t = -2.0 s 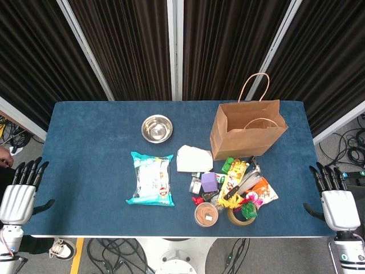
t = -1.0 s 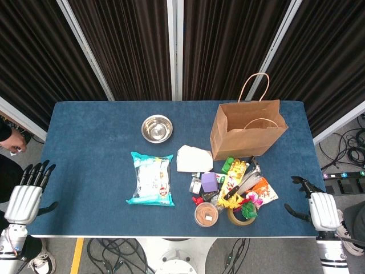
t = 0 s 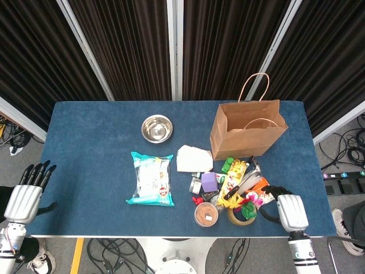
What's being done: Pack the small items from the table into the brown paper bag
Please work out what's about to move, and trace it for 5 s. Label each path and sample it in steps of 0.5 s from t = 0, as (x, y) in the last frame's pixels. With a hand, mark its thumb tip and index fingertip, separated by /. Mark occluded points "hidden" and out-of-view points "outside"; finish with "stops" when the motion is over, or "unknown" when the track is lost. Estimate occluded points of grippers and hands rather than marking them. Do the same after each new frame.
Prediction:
colorful feather shuttlecock: (244, 203) (244, 203) (244, 203) (244, 202) (245, 200) (246, 194) (248, 196) (255, 192) (258, 148) (263, 84) (266, 84)
right robot hand: (261, 210)/(262, 190) (254, 210)/(253, 190) (252, 208)/(248, 190) (251, 204)/(246, 190) (251, 202)/(248, 188) (251, 199)/(251, 186) (252, 200)/(249, 188) (258, 192)/(253, 179) (263, 147)/(257, 132) (269, 99)/(270, 84) (266, 98)/(267, 82)
human hand: outside (9, 180)/(13, 179) (17, 163)/(21, 158) outside outside outside outside outside outside outside outside

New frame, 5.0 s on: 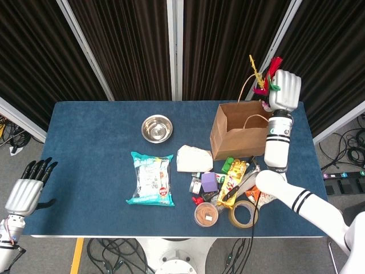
colorful feather shuttlecock: (266, 84) (257, 96) (256, 100) (254, 111) (243, 125) hidden (243, 125) stops
left robot hand: (55, 200)/(57, 163) (58, 199)/(59, 162) (58, 199)/(60, 162) (60, 200)/(62, 163) (59, 200)/(61, 163) (58, 200)/(59, 163) (60, 201)/(61, 164) (60, 203)/(62, 166) (60, 203)/(64, 167) stops
right robot hand: (266, 98)/(267, 82) (253, 107)/(261, 87) (250, 111)/(261, 71) (247, 116)/(259, 73) (233, 118)/(246, 74) (203, 141)/(205, 89) (221, 190)/(204, 151) (261, 181)/(252, 161) (261, 182)/(255, 167) (257, 178)/(252, 162) (254, 177)/(249, 161)

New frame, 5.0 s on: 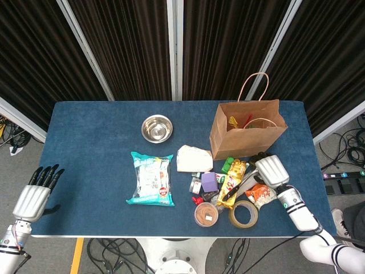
black-handled metal ladle: (242, 181) (242, 181) (242, 182) (248, 184) (247, 182) (230, 183) (208, 144) (226, 107) (234, 102) (237, 107) (241, 114)
right robot hand: (254, 177)/(249, 161) (250, 176)/(245, 161) (249, 175)/(245, 163) (250, 175)/(247, 164) (252, 174)/(248, 161) (236, 170)/(229, 155) (222, 132)/(211, 114) (245, 109)/(242, 95) (251, 107)/(250, 94) (247, 111)/(246, 99) (247, 115)/(250, 102)

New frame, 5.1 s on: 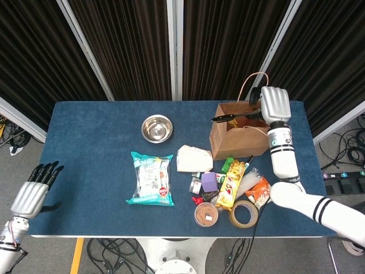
black-handled metal ladle: (242, 115) (244, 118) (240, 119) (230, 116) (224, 114) stops
right robot hand: (247, 116)/(251, 103) (247, 118)/(252, 108) (246, 115)/(251, 109) (240, 115)/(248, 105) (224, 129)/(230, 117) (213, 161)/(212, 146) (238, 180)/(224, 159) (230, 179)/(220, 170) (232, 177)/(218, 166) (230, 179)/(218, 168) (231, 178)/(220, 169)

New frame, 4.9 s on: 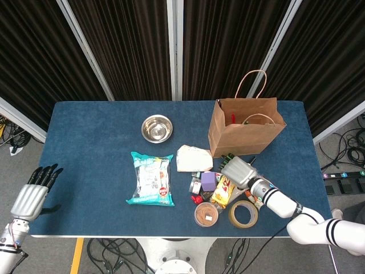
yellow biscuit packet: (228, 184) (229, 183) (212, 155) (218, 117) (253, 98) (253, 108) (245, 112) (244, 118) hidden (254, 117) (254, 118)
right robot hand: (230, 179)/(220, 168) (232, 176)/(222, 169) (222, 154)/(212, 135) (233, 123)/(229, 96) (266, 106)/(269, 80) (264, 114)/(268, 92) (255, 114)/(260, 91) (254, 110)/(258, 79) (229, 134)/(227, 99) (234, 180)/(222, 152) (249, 208)/(234, 187)

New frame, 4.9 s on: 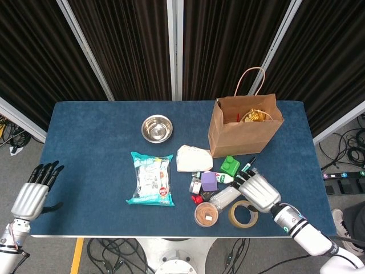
roll of packing tape: (243, 214) (243, 214) (243, 214) (243, 214) (242, 213) (240, 211) (239, 198) (235, 149) (239, 104) (251, 90) (254, 98)
right robot hand: (249, 207)/(231, 184) (250, 211)/(244, 200) (246, 211)/(247, 203) (241, 212)/(245, 204) (238, 210)/(242, 203) (238, 211)/(241, 202) (239, 200)/(241, 191) (239, 161)/(238, 150) (244, 125)/(241, 110) (254, 112)/(252, 95) (256, 117)/(255, 102)

